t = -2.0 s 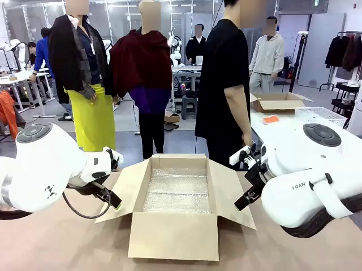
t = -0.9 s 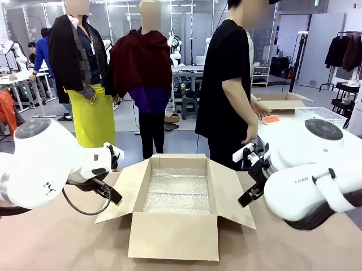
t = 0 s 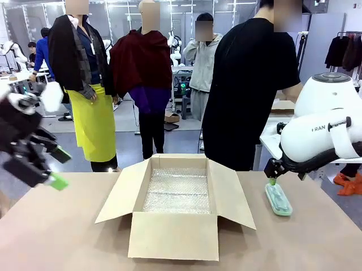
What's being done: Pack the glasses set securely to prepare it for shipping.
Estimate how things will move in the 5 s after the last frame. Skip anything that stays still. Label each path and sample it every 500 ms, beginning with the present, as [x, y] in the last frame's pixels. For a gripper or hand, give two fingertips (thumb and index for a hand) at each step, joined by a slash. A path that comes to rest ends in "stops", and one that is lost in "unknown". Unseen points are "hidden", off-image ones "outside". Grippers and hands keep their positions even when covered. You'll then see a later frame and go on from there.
green glasses case: [278, 199] [278, 199] [278, 199] [278, 199] [278, 199] [278, 199] [280, 200] [282, 200] [281, 177] [264, 155] [240, 149]
pink glasses case: hidden hidden [273, 99] [271, 97] [266, 95] [261, 92] [257, 97] [260, 101] hidden hidden hidden
hand on the left: outside outside [276, 94]/[271, 98] [272, 92]/[269, 97] [271, 94]/[266, 101] [264, 94]/[260, 102] [260, 100]/[257, 107] [264, 100]/[261, 107] [268, 106]/[266, 112] [264, 103]/[263, 110] outside
hand on the right: outside outside [264, 98]/[269, 103] [259, 95]/[264, 101] [256, 95]/[260, 101] [262, 87]/[263, 94] [258, 91]/[260, 97] [258, 95]/[262, 100] [257, 95]/[261, 102] [260, 94]/[264, 99] outside
robot's left gripper: [64, 186]/[68, 161] [50, 180]/[56, 154] stops
robot's right gripper: [299, 180]/[272, 183] [298, 181]/[271, 183] [297, 187]/[271, 188] [295, 194]/[270, 194] [292, 197]/[268, 197] [291, 202]/[269, 200] [286, 205]/[272, 204] [288, 204]/[271, 203] [285, 180]/[270, 180] [271, 159]/[257, 164] [243, 148]/[241, 158]

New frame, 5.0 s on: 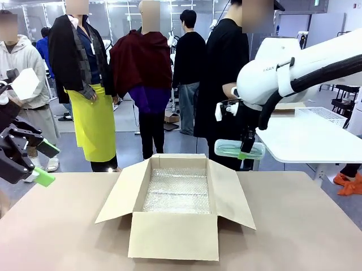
green glasses case: [240, 149] [238, 150] [218, 153] [188, 162] [178, 173] [181, 180] [184, 184] stops
pink glasses case: hidden hidden hidden hidden hidden hidden [281, 177] [284, 193] stops
hand on the left: outside outside [268, 107]/[261, 113] outside outside outside [277, 174]/[276, 182] [281, 185]/[287, 197] [271, 141]/[269, 144] [230, 151]/[221, 154] [265, 133]/[263, 139]
robot's right gripper: [243, 148]/[241, 158] [239, 149]/[240, 159] [221, 152]/[222, 162] [184, 164]/[183, 173] [181, 173]/[180, 182] [185, 178]/[183, 187] [187, 174]/[184, 187] [187, 173]/[184, 186] [187, 174]/[184, 186] [187, 171]/[184, 183] [195, 152]/[191, 166]

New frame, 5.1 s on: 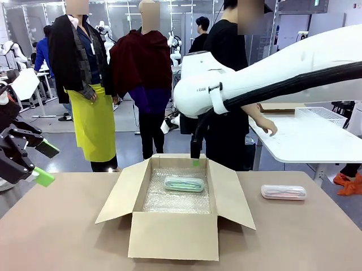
clear bubble wrap sheet: [279, 130] [279, 130] [276, 130] [270, 126] [264, 128] [272, 128] [281, 131] [284, 137] [284, 137] [282, 136] [279, 133]
hand on the left: [273, 129]/[271, 136] [271, 136]/[281, 141] [267, 132]/[268, 137] [267, 122]/[266, 127] [262, 128]/[259, 135] [285, 128]/[281, 136] [309, 133]/[307, 140] [317, 146]/[318, 151] [314, 145]/[315, 151] [299, 141]/[301, 147] [290, 139]/[291, 145]
hand on the right: outside outside [255, 119]/[261, 120] [256, 114]/[263, 115] [255, 111]/[260, 112] [273, 110]/[277, 111] outside outside outside outside outside
robot's right gripper: [199, 151]/[195, 165] [246, 155]/[236, 167] [325, 153]/[304, 160] [333, 157]/[309, 163] [332, 156]/[309, 162] [332, 156]/[309, 162] [328, 148]/[308, 157] [297, 141]/[294, 156] [288, 153]/[293, 167] [286, 171]/[291, 184] [285, 172]/[290, 186]

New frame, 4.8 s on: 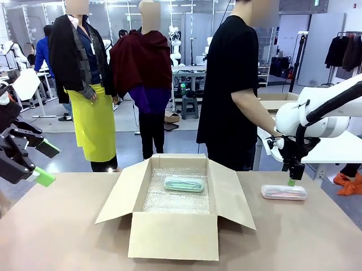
pink glasses case: [284, 193] [284, 193] [284, 193] [283, 192] [284, 187] [270, 177] [245, 166] [220, 155] [190, 160] [182, 174] [181, 190]
small brown cardboard box: [277, 103] [276, 103] [274, 103] [274, 95] [278, 103] [281, 111] [282, 114] [284, 116] stops
clear bubble wrap sheet: [280, 134] [277, 132] [274, 130] [274, 128] [274, 126] [273, 117] [272, 106] [270, 94] [268, 89] hidden hidden
hand on the left: [290, 141]/[291, 147] [291, 137]/[293, 143] [292, 134]/[294, 139] outside outside outside outside outside outside outside outside
hand on the right: outside outside [264, 99]/[267, 105] [263, 86]/[262, 93] outside outside outside [263, 100]/[277, 97] [266, 102]/[276, 99] [287, 112]/[295, 114] outside
robot's right gripper: [284, 172]/[290, 186] [281, 176]/[287, 189] [276, 185]/[282, 199] [276, 190]/[281, 199] [277, 186]/[282, 195] [281, 165]/[286, 174] [277, 149]/[282, 157] [228, 144]/[229, 153] [183, 160]/[182, 169] [179, 173]/[177, 182] [179, 189]/[178, 199]

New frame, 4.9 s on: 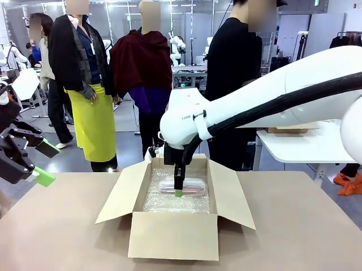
pink glasses case: [182, 187] [181, 198] [180, 204] stops
hand on the left: outside outside outside outside outside outside outside [222, 156]/[219, 163] [235, 150]/[232, 156] [241, 149]/[238, 155] [242, 149]/[239, 155]
robot's left gripper: [51, 182]/[57, 155] [51, 182]/[57, 155] [51, 182]/[57, 155] [51, 182]/[57, 155] [51, 182]/[57, 155] [51, 182]/[57, 155] [53, 181]/[57, 155] [69, 151]/[61, 142] [84, 145]/[72, 142] [91, 155]/[77, 154] [95, 158]/[81, 158]
robot's right gripper: [179, 186]/[178, 196] [178, 194]/[176, 206] [179, 192]/[176, 205] [179, 190]/[177, 204] [179, 191]/[177, 204] [179, 191]/[177, 204] [180, 188]/[177, 202] [193, 162]/[187, 176] [241, 152]/[231, 166] [299, 162]/[285, 175] [314, 160]/[299, 171]

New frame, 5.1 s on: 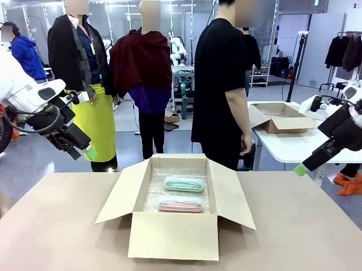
robot's left gripper: [95, 158]/[80, 158] [94, 159]/[80, 159] [99, 166]/[85, 172] [103, 169]/[91, 180] [110, 179]/[100, 193] [113, 183]/[105, 199] [117, 184]/[112, 202] [117, 184]/[116, 197] [115, 182]/[116, 190] [115, 185]/[115, 186] [116, 185]/[116, 186]

